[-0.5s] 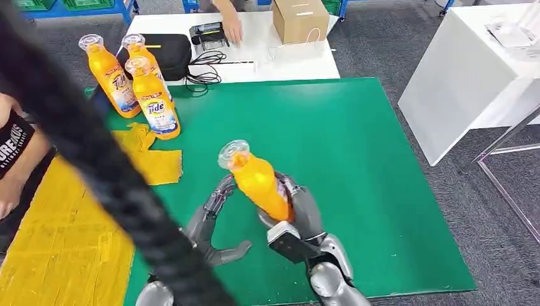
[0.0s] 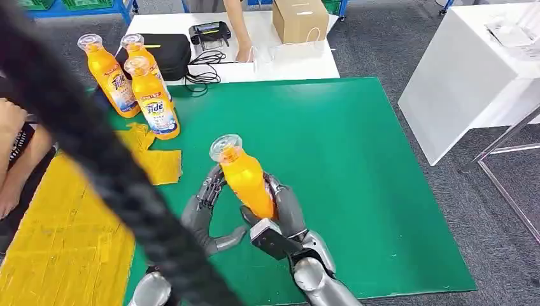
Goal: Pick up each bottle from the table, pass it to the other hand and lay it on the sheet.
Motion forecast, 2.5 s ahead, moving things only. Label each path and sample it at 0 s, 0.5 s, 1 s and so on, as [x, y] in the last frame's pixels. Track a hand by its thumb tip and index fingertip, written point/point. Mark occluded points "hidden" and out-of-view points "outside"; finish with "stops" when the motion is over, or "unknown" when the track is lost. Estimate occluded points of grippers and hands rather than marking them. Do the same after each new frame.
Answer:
orange detergent bottle: [246, 180] [225, 199] [218, 204] [215, 205] [202, 206] [161, 196]
left robot hand: [245, 229]/[222, 167] [240, 219]/[220, 159] [238, 216]/[224, 163] [237, 216]/[227, 178] [223, 217]/[213, 182] [175, 210]/[166, 175]
right robot hand: [243, 209]/[262, 174] [228, 229]/[240, 189] [222, 235]/[233, 194] [220, 236]/[231, 195] [220, 240]/[238, 190] [240, 232]/[272, 161]
human hand of person in grey: [251, 57]/[242, 63] [252, 57]/[243, 62] [250, 57]/[242, 62] [250, 57]/[243, 61] [253, 47]/[246, 53] [255, 9]/[251, 18]
human hand of person in black on the right: [25, 115]/[19, 106] [32, 122]/[24, 114] stops

